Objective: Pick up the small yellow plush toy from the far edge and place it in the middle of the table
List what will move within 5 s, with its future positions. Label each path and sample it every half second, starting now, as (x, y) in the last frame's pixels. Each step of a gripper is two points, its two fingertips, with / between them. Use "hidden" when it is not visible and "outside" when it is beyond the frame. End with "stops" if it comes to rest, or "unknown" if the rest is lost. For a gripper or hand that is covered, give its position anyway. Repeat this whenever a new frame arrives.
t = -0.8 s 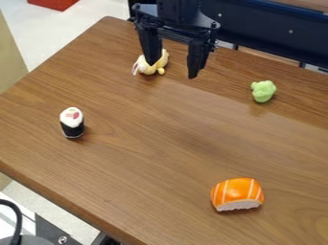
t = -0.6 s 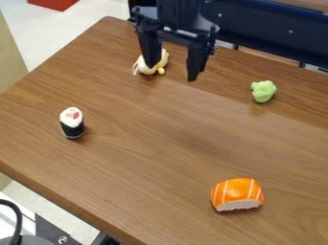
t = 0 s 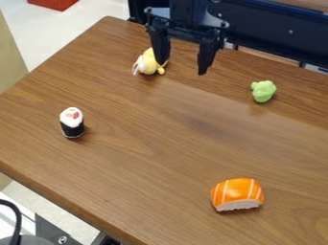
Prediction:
yellow plush duck: (152, 61) (152, 61) (152, 61) (152, 61) (152, 61) (151, 61) (152, 64) (151, 63) (149, 49) (153, 55) (160, 76)
black robot gripper: (162, 64)/(202, 74) (136, 38)/(175, 44) (114, 21)/(151, 26) (129, 37)/(161, 44) (132, 49)/(163, 56) (134, 61)/(163, 67) (143, 66)/(163, 70) (145, 67)/(161, 70) (142, 53)/(160, 57) (146, 58)/(165, 63) (152, 79)/(172, 84)

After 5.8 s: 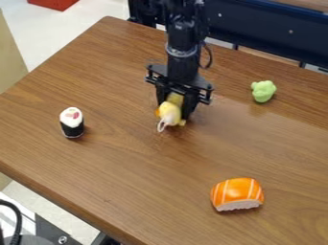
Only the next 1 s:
black robot gripper: (163, 111)/(184, 118) (161, 103)/(190, 113) (159, 98)/(194, 110)

